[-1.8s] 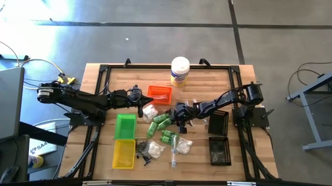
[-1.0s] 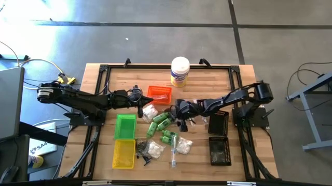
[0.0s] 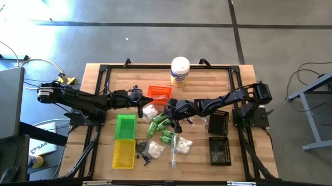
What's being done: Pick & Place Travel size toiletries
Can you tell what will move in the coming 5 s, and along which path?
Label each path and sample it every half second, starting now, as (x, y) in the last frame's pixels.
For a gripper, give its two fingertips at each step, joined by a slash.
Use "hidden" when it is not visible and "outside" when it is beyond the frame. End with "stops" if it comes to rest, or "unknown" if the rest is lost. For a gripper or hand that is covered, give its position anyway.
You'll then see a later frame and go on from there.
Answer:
small green bottle: (164, 124) (164, 124) (164, 124) (164, 124) (164, 124) (164, 124) (163, 123) (165, 118) (171, 111) (184, 109) (200, 111)
robot's right gripper: (163, 124)/(162, 116) (162, 126)/(161, 118) (162, 128)/(161, 121) (166, 128)/(165, 121) (168, 127)/(167, 120) (168, 127)/(167, 121) (167, 126)/(167, 120) (167, 121)/(167, 115) (174, 114)/(174, 109) (187, 110)/(187, 105) (204, 115)/(205, 110)

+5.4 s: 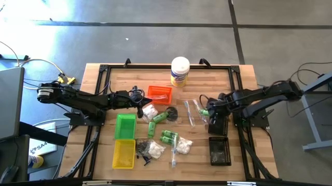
small green bottle: (208, 113) (217, 116) (218, 121) (216, 123) (214, 125) stops
robot's right gripper: (213, 116)/(215, 111) (221, 119)/(224, 115) (219, 123)/(223, 119) (216, 125)/(219, 121) (216, 127)/(220, 122) (217, 126)/(220, 121) (215, 122)/(217, 119) (210, 117)/(212, 114) (194, 112)/(196, 110) (188, 107)/(190, 104) (183, 109)/(188, 101)

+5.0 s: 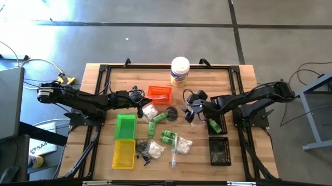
plastic-wrapped blue toothbrush: (189, 114) (189, 114) (189, 114) (189, 114) (189, 114) (190, 114) (191, 113) (188, 109) (184, 105) (182, 104) (180, 104)
robot's right gripper: (182, 109)/(187, 101) (182, 106)/(188, 102) (184, 104)/(189, 101) (184, 107)/(189, 104) (184, 107)/(189, 104) (185, 106)/(188, 105) (185, 106)/(187, 105) (179, 100)/(181, 99) (175, 95)/(177, 94) (172, 97)/(173, 96) (172, 98)/(173, 96)

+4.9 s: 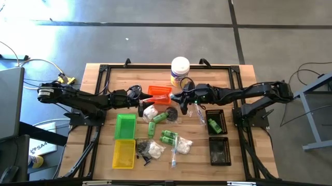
plastic-wrapped blue toothbrush: (181, 104) (180, 105) (179, 106) (175, 108) (174, 108) (174, 108) (174, 108) (174, 108) (172, 107) stops
robot's left gripper: (153, 97)/(155, 103) (154, 96)/(155, 102) (160, 101)/(160, 108) (170, 105)/(170, 112) (172, 107)/(171, 114) (174, 105)/(174, 112) (175, 105)/(174, 111) (174, 107)/(174, 109) stops
robot's right gripper: (172, 98)/(173, 96) (171, 99)/(172, 97) (171, 99)/(172, 97) (168, 103)/(168, 101) (167, 106)/(167, 103) (167, 105)/(167, 103) (167, 105)/(167, 103) (167, 105)/(167, 103) (167, 105)/(167, 103) (167, 107)/(167, 101) (172, 107)/(173, 98)

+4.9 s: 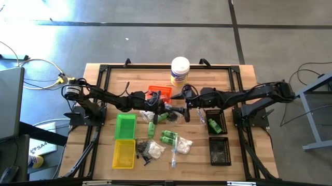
plastic-wrapped blue toothbrush: (170, 108) (171, 108) (171, 108) (158, 109) (146, 110) (137, 108) (133, 110) (129, 112) (126, 115) (125, 118) (125, 120)
robot's left gripper: (174, 110)/(174, 111) (174, 110)/(173, 111) (173, 110)/(173, 111) (165, 109)/(165, 110) (146, 109)/(146, 109) (136, 106)/(137, 106) (135, 107)/(135, 108) (130, 112)/(130, 112) (126, 113)/(127, 113) (127, 114)/(128, 115) (126, 118)/(126, 119)
robot's right gripper: (170, 107)/(171, 99) (180, 107)/(180, 98) (180, 108)/(180, 100) stops

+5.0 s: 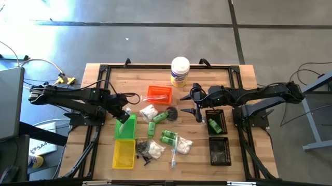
robot's left gripper: (126, 118)/(126, 119) (125, 119)/(126, 119) (123, 119)/(126, 122) (132, 118)/(134, 121) (146, 112)/(146, 114) (148, 106)/(149, 107) (151, 107)/(152, 108) (154, 112)/(155, 113) (154, 112)/(154, 113) (154, 113)/(155, 114) (155, 115)/(155, 116)
robot's right gripper: (181, 109)/(181, 100) (181, 109)/(181, 100) (181, 109)/(181, 100) (181, 109)/(180, 100) (180, 108)/(180, 99) (180, 108)/(180, 99) (180, 106)/(180, 97) (179, 103)/(180, 93) (179, 102)/(180, 93) (176, 102)/(177, 92) (177, 102)/(177, 93)

